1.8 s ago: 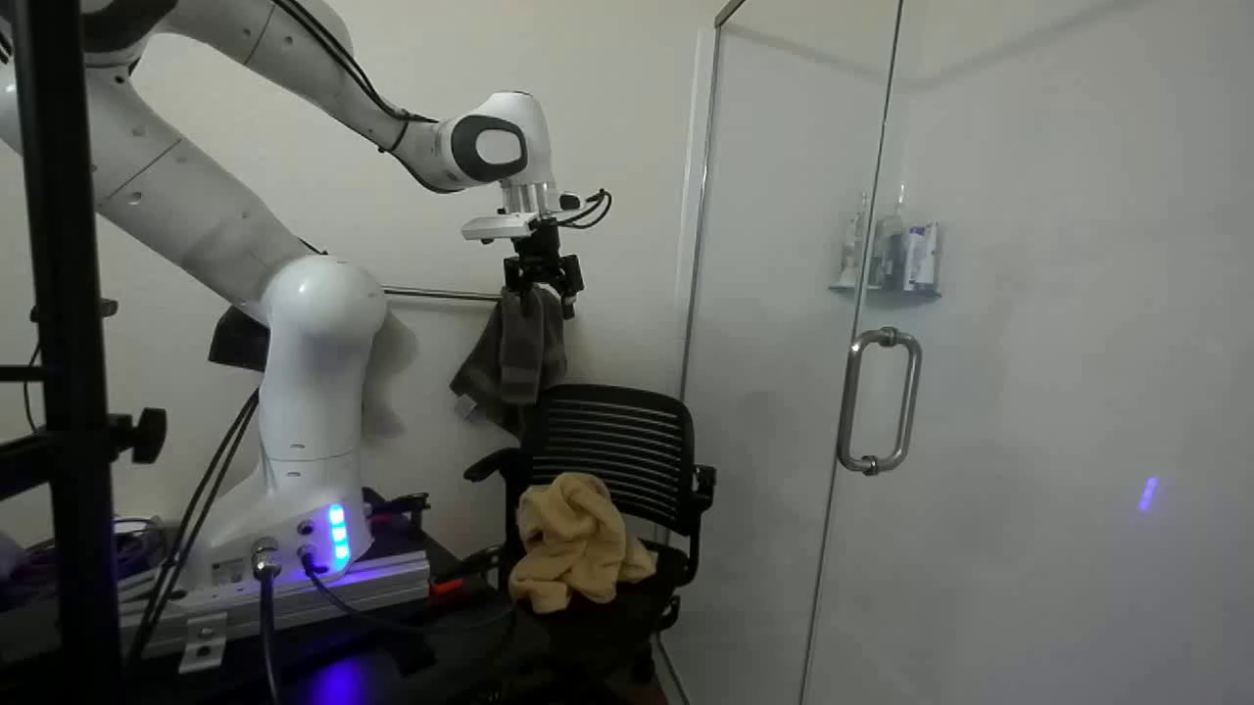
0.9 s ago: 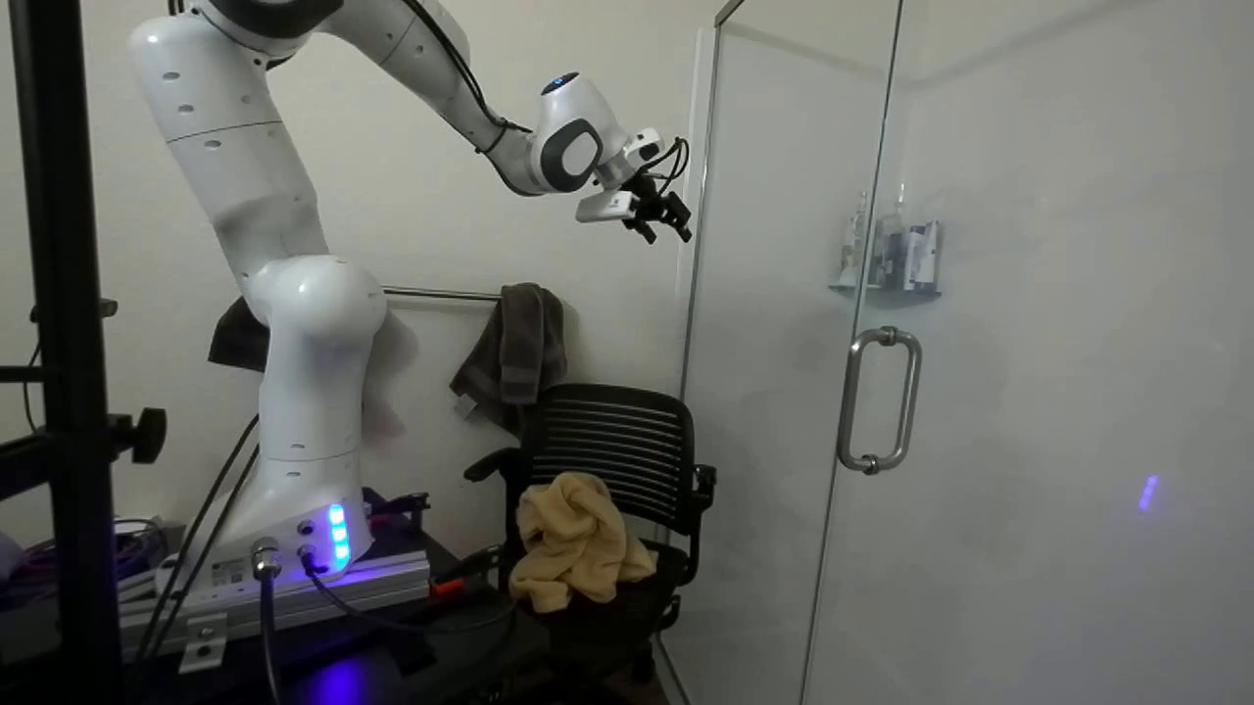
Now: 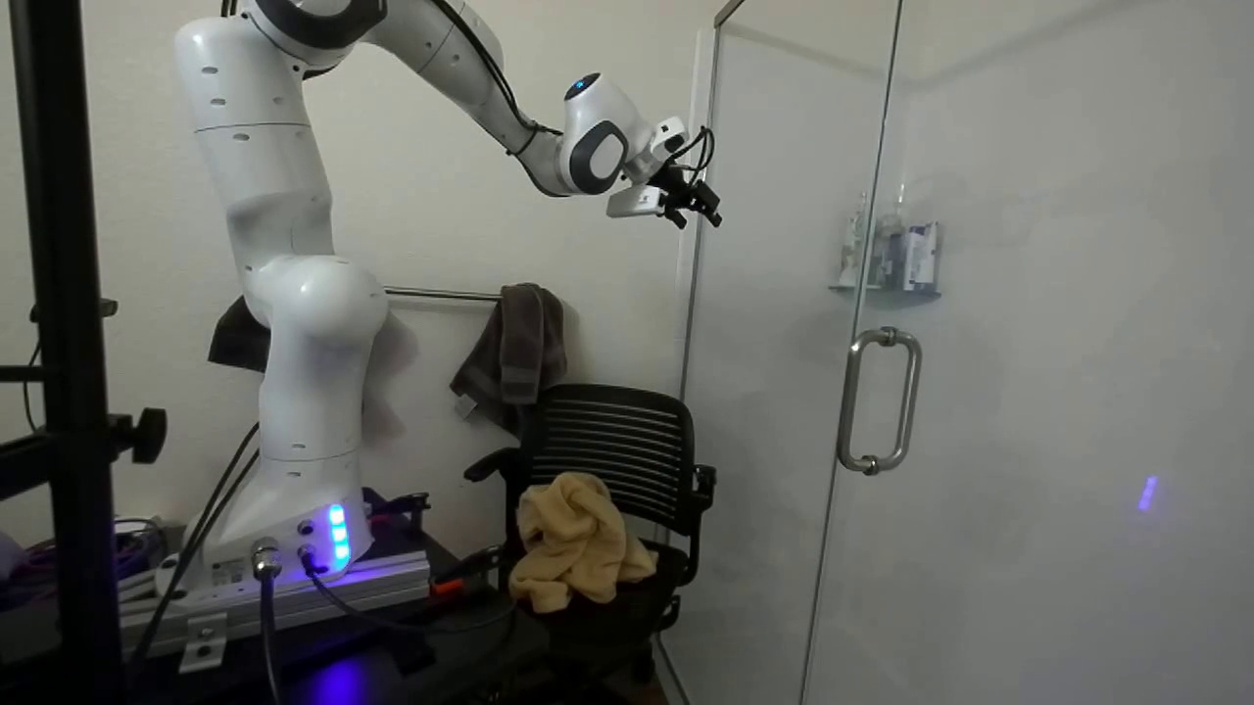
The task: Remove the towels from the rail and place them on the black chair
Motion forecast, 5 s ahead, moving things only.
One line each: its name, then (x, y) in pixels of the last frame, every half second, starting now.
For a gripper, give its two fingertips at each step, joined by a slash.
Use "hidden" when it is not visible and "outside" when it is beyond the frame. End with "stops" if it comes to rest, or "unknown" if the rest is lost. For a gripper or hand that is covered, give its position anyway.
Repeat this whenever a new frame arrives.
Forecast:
gripper: (718, 222)/(685, 226) (718, 222)/(685, 226) (658, 257)/(624, 258) (564, 265)/(526, 265) (539, 282)/(501, 280) (485, 307)/(446, 308) (509, 291)/(474, 297) (533, 329)/(498, 333) (495, 335)/(461, 334) (565, 333)/(532, 337) (528, 335)/(495, 334)

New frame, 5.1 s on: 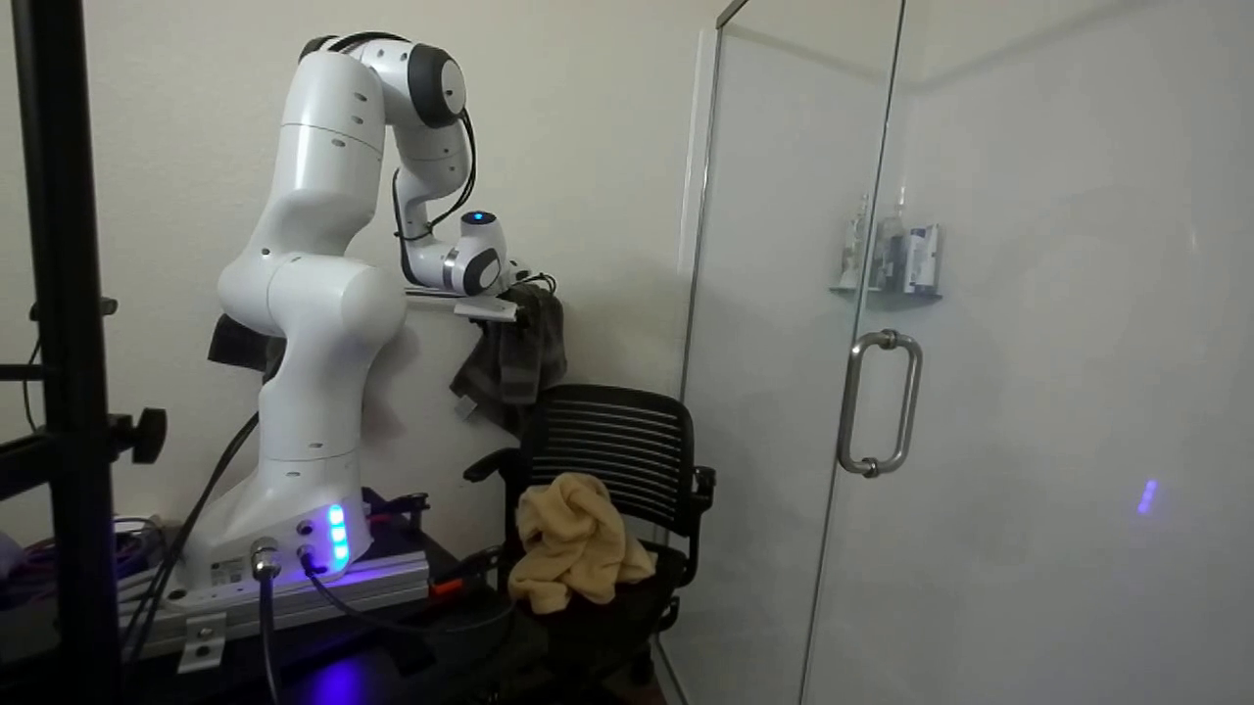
brownish grey towel: (511, 358) (511, 358) (511, 358) (511, 358) (507, 355) (518, 311) (579, 248) (623, 350) (581, 422) (570, 460) (578, 496)
gripper: (521, 334)/(488, 332) (518, 332)/(485, 330) (522, 332)/(505, 332) (520, 330)/(519, 330) (498, 300)/(496, 300) (540, 221)/(538, 221) (611, 151)/(610, 151) (624, 225)/(622, 225) (592, 317)/(590, 317) (581, 327)/(579, 327) (603, 311)/(595, 310)

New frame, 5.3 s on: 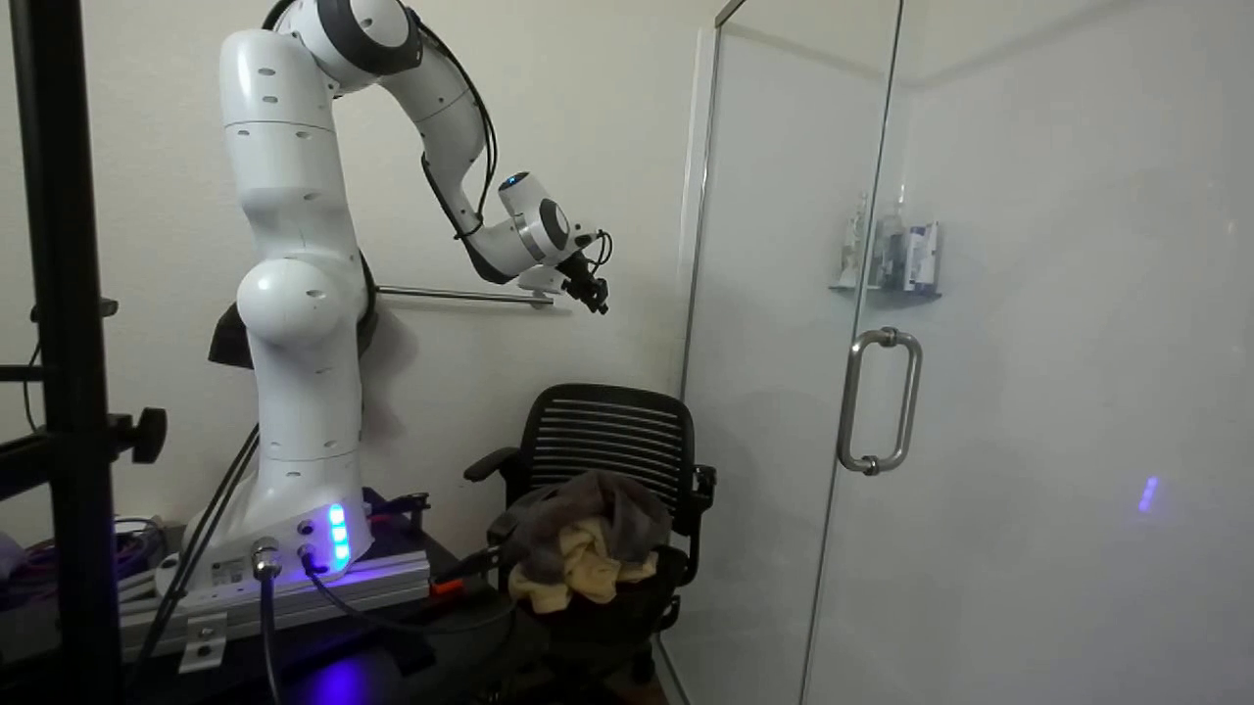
gripper: (603, 310)/(594, 308) (564, 337)/(540, 334) (521, 307)/(483, 309) (512, 260)/(473, 264) (426, 301)/(384, 301) (357, 298)/(313, 293) (326, 287)/(284, 276) (321, 299)/(279, 289) (308, 314)/(266, 307) (321, 325)/(278, 321) (317, 320)/(274, 315)

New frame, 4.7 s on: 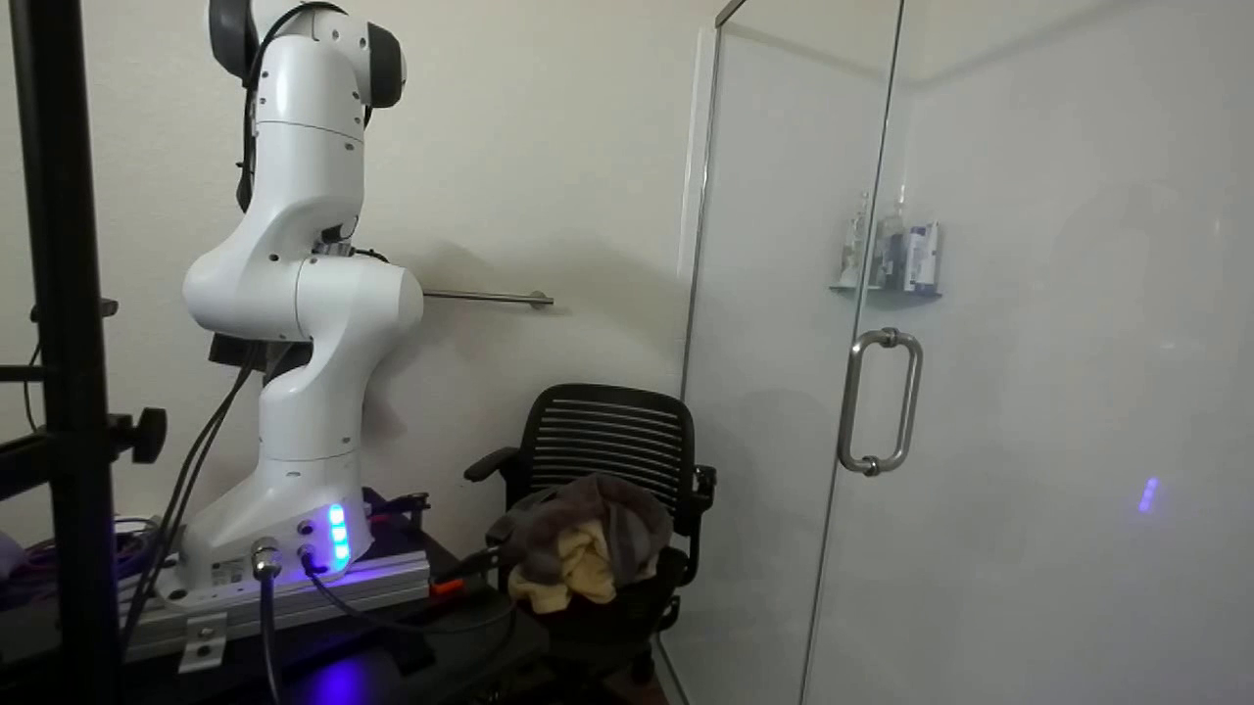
dark grey towel: (294, 321) (294, 321) (294, 321) (301, 320) (335, 305) (377, 245) (464, 244) (506, 298) (516, 360) (541, 428) (535, 424)
gripper: (323, 325)/(280, 321) (318, 316)/(276, 312) (316, 318)/(291, 317) (305, 301)/(302, 301) (311, 232)/(308, 232) (371, 158)/(368, 158) (478, 167)/(476, 167) (520, 264)/(518, 265) (532, 320)/(529, 320) stops

